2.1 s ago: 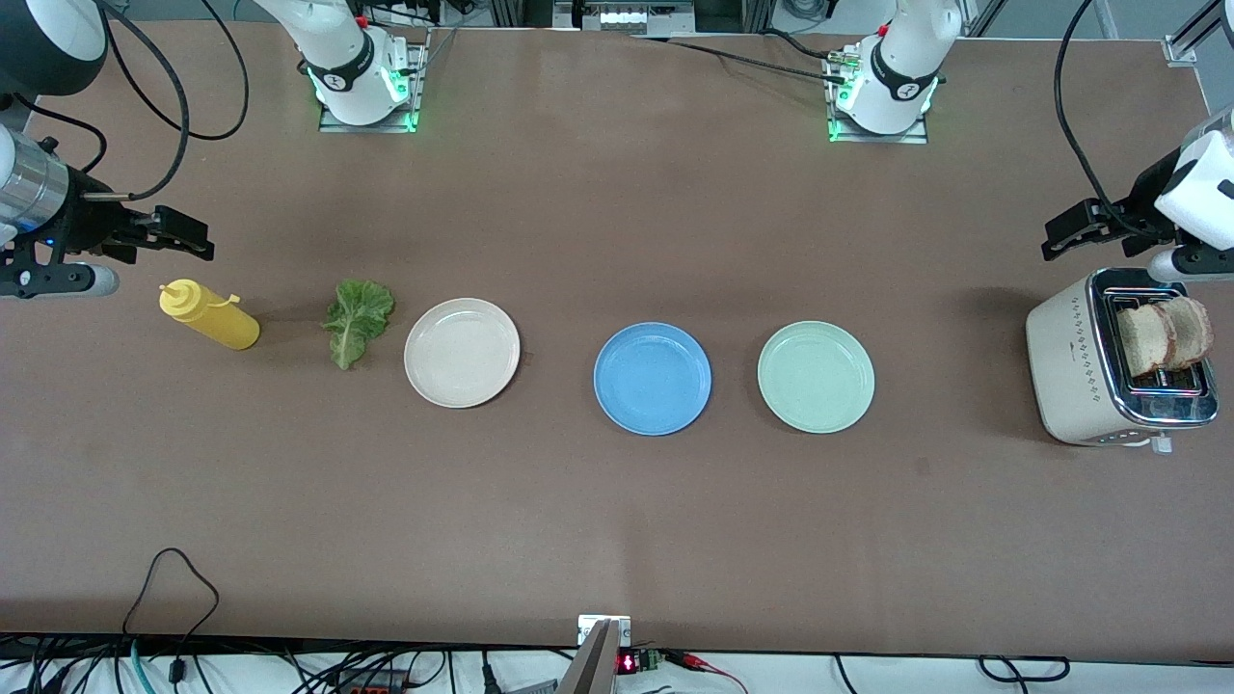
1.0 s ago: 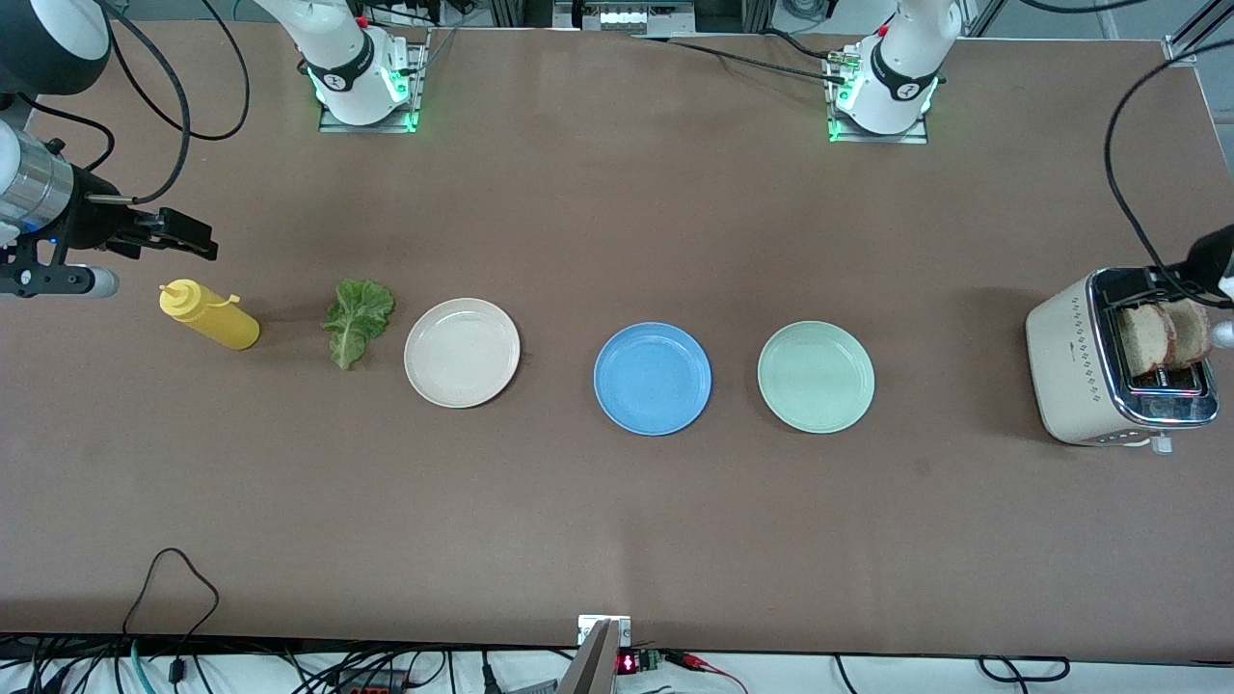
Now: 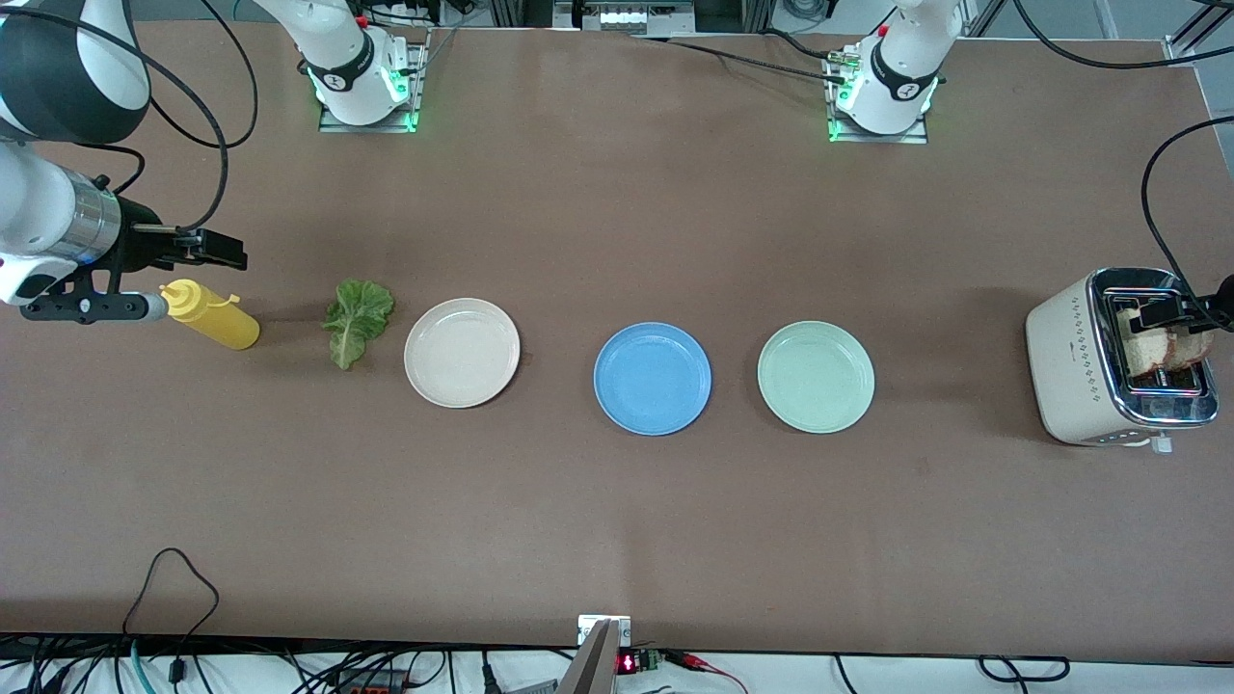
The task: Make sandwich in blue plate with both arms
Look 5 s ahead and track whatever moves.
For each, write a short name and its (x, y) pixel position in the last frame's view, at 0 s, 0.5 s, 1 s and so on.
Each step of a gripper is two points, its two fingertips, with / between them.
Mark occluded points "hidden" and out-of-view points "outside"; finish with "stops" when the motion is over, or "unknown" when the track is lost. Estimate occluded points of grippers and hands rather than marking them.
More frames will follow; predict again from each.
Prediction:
bread slice: (1138, 341) (1138, 340) (1144, 334) (1155, 304) (1011, 307) (843, 345) (720, 378) (651, 372) (640, 363) (646, 369) (657, 377)
robot's left gripper: (1135, 327)/(1189, 327) (1125, 330)/(1165, 331) (1142, 330)/(1148, 330) (1199, 275)/(1206, 276) (1037, 289)/(1043, 290) (859, 340)/(864, 342) (722, 363)/(727, 364) (655, 356)/(660, 356) (645, 349)/(649, 349) (643, 355)/(660, 355) (688, 379)/(728, 380)
robot's right gripper: (173, 263)/(240, 263) (173, 263)/(241, 262) (174, 261)/(241, 261) (174, 261)/(241, 261) (176, 255)/(243, 254) (192, 268)/(257, 268) (257, 314)/(313, 314) (304, 333)/(355, 330) (320, 337)/(368, 335) (321, 339)/(368, 336) (335, 341)/(349, 339)

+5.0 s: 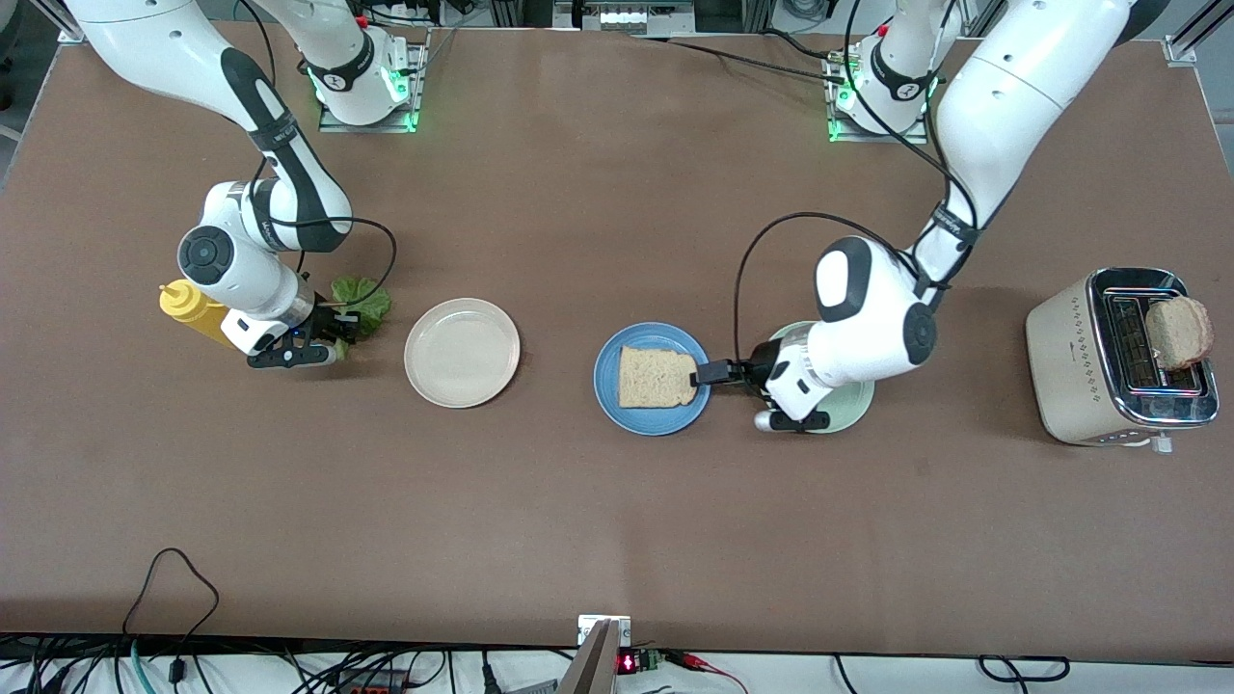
green lettuce leaf: (357, 316) (357, 314) (364, 308) (495, 303) (599, 323) (652, 351) (665, 356) (661, 363) (657, 370) stops
robot's left gripper: (692, 380)/(732, 381) (790, 380)/(839, 387) (964, 386)/(1030, 389) (1053, 343)/(1128, 339) (1050, 306)/(1126, 303) (1047, 285)/(1122, 281) stops
robot's right gripper: (336, 341)/(348, 339) (335, 346)/(338, 345) (344, 338)/(347, 338) (454, 322)/(456, 323) (570, 336)/(572, 338) (614, 362)/(616, 364) (635, 364)/(638, 368) (632, 356)/(647, 384) (615, 349)/(643, 388) (527, 338)/(570, 370) (387, 281)/(443, 291)

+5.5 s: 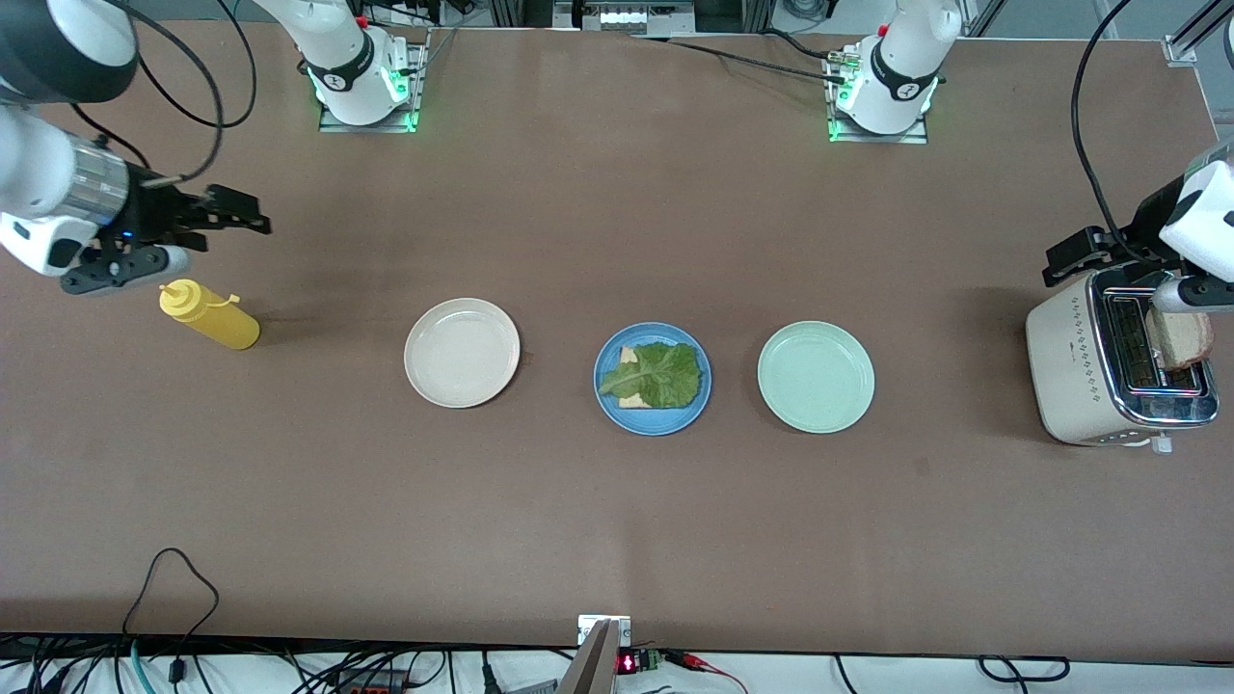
yellow mustard bottle: (212, 314) (212, 314) (212, 314) (212, 314) (212, 314) (213, 315) (220, 321) (234, 332) (285, 335) (340, 337) (396, 338)
robot's right gripper: (208, 245)/(267, 228) (97, 259)/(145, 218) (95, 297)/(124, 243) (134, 322)/(156, 270) (176, 336)/(194, 286) (193, 342)/(210, 293) (228, 351)/(241, 302) (255, 351)/(261, 321) (259, 376)/(263, 350) (294, 373)/(301, 345) (385, 352)/(395, 325)

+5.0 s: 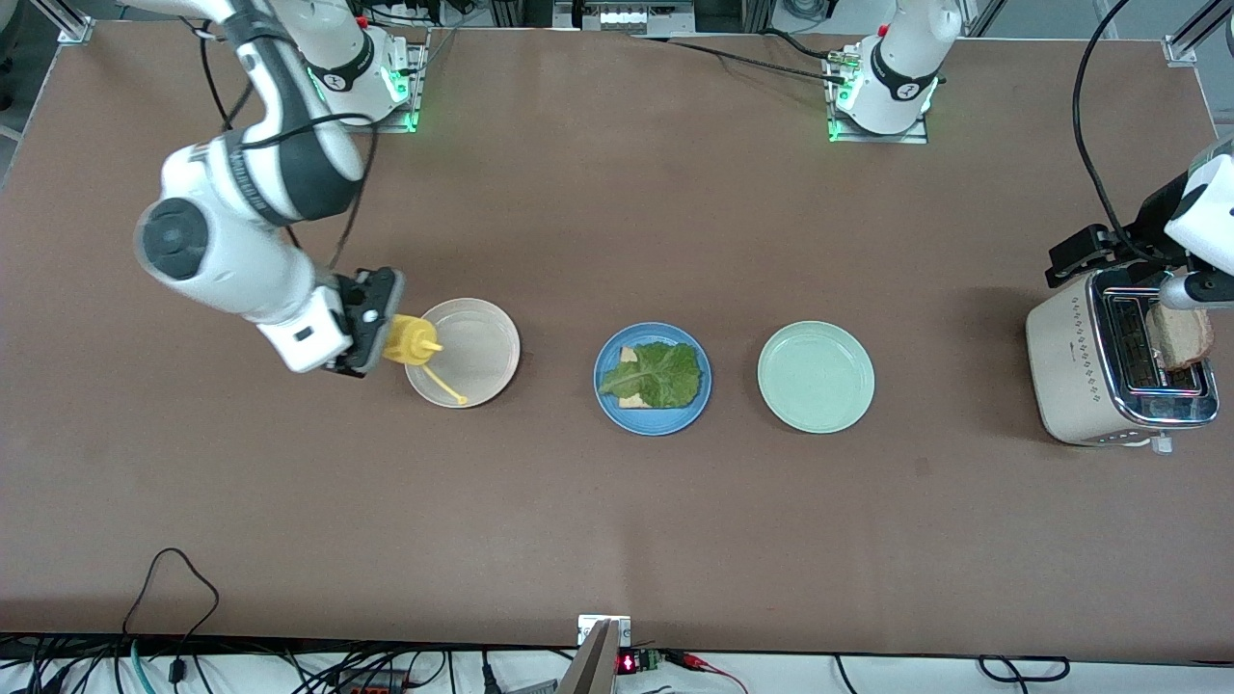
yellow mustard bottle: (391, 339) (464, 314) (523, 314) (547, 326) (531, 338) (437, 351) (316, 340) (218, 318) (202, 310) (225, 319) (231, 324)
robot's left gripper: (1051, 280)/(1127, 277) (1052, 281)/(1128, 277) (1051, 281)/(1127, 277) (1052, 282)/(1128, 278) (1052, 284)/(1128, 280) (1050, 283)/(1126, 280) (1044, 272)/(1120, 269) (1043, 274)/(1118, 271) (1057, 314)/(1128, 306) (1151, 337)/(1217, 328) (1168, 329)/(1229, 332)
robot's right gripper: (379, 354)/(389, 326) (454, 331)/(463, 307) (522, 331)/(526, 308) (540, 346)/(544, 324) (532, 360)/(537, 338) (435, 375)/(442, 349) (316, 366)/(321, 338) (240, 339)/(243, 313) (230, 331)/(234, 307) (254, 336)/(258, 314) (253, 343)/(259, 314)

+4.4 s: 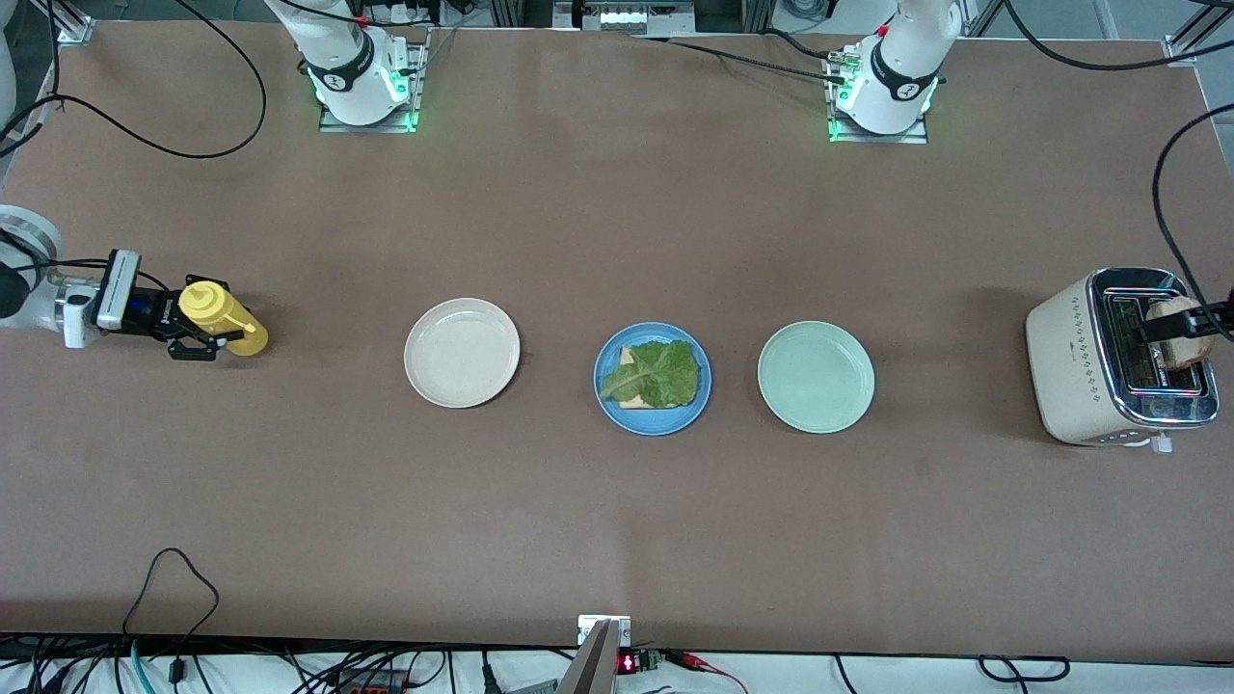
bread slice: (1174, 334) (1174, 334) (1174, 334) (1174, 333) (1178, 323) (1130, 305) (928, 338) (773, 362) (671, 351) (654, 350) (636, 349)
robot's left gripper: (1134, 335)/(1200, 323) (1169, 330)/(1231, 332) (1169, 322)/(1229, 331) (1170, 325)/(1198, 330) (1208, 312)/(1215, 313) (1153, 289)/(1159, 291) (949, 326)/(954, 328) (790, 352)/(794, 353) (668, 331)/(673, 332) (650, 328)/(654, 329) (646, 335)/(650, 336)
robot's right gripper: (249, 334)/(253, 312) (257, 340)/(262, 316) (226, 356)/(237, 309) (178, 359)/(190, 310) (93, 342)/(107, 285) (34, 305)/(64, 236) (127, 288)/(189, 243) (154, 267)/(224, 249) (132, 269)/(205, 255) (103, 264)/(183, 252) (104, 262)/(180, 252)

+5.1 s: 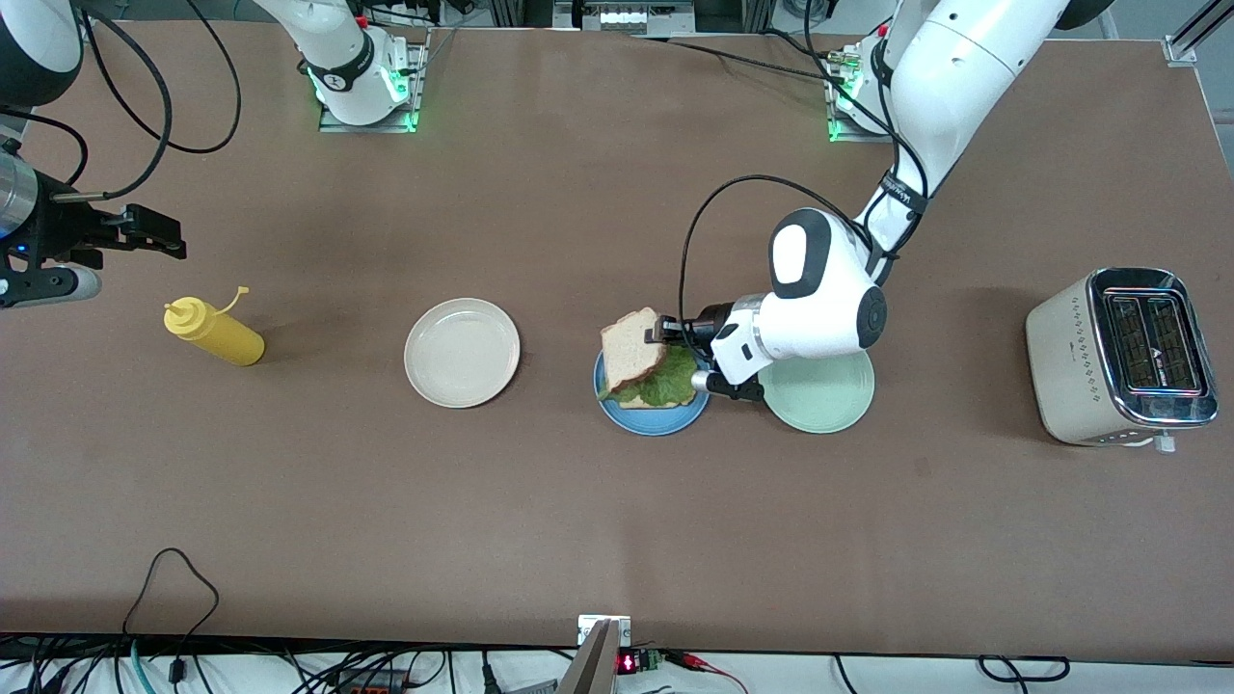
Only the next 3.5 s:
robot's left gripper: (646, 337)/(650, 338) (653, 348)/(657, 349) (666, 358)/(677, 361) (682, 377)/(715, 385) (803, 391)/(848, 408) (964, 365)/(1028, 373) (1039, 280)/(1114, 281) (1025, 252)/(1098, 253)

